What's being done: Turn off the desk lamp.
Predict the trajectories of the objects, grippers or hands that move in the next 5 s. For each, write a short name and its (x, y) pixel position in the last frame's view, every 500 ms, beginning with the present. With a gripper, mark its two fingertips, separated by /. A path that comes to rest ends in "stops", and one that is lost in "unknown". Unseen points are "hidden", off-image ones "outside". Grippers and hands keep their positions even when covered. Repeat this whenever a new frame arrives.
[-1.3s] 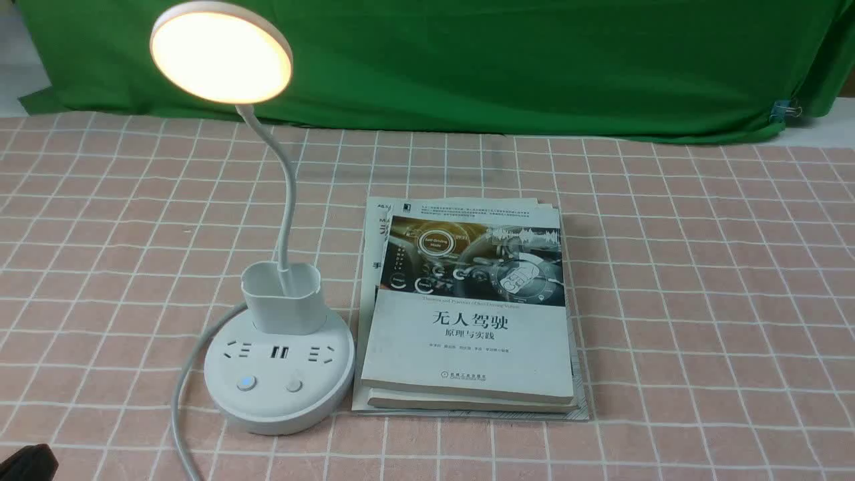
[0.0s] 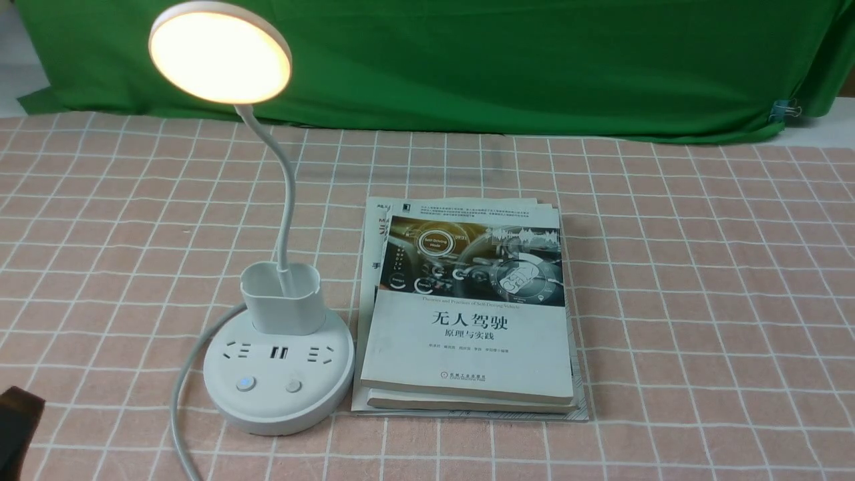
robot's left gripper: (20, 383)/(21, 382) (123, 387)/(124, 387) (275, 400)/(276, 400) (310, 361)/(310, 361) (307, 362)/(308, 362) (312, 366)/(312, 366) (310, 346)/(310, 346) (309, 372)/(310, 372) (281, 330)/(282, 330) (192, 344)/(192, 344) (172, 388)/(173, 389)

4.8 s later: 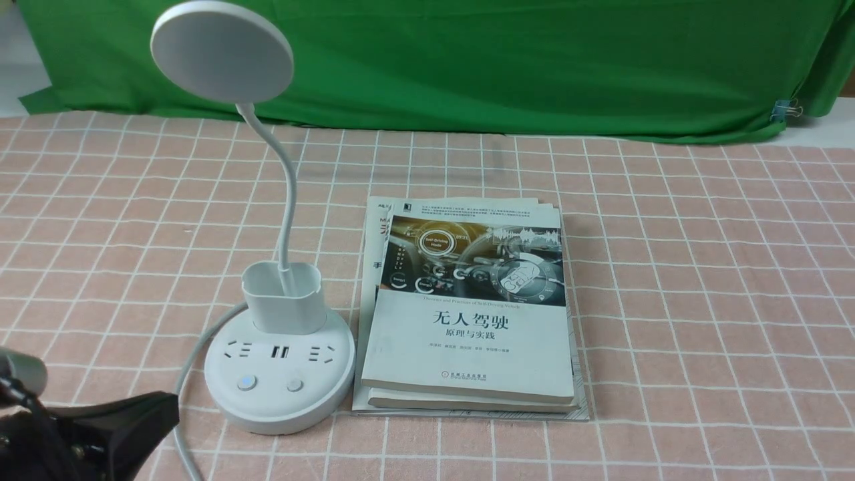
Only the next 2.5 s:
robot's left gripper: (176, 388)/(176, 388) (93, 377)/(93, 377) (26, 426)/(27, 426) (39, 439)/(40, 439) stops

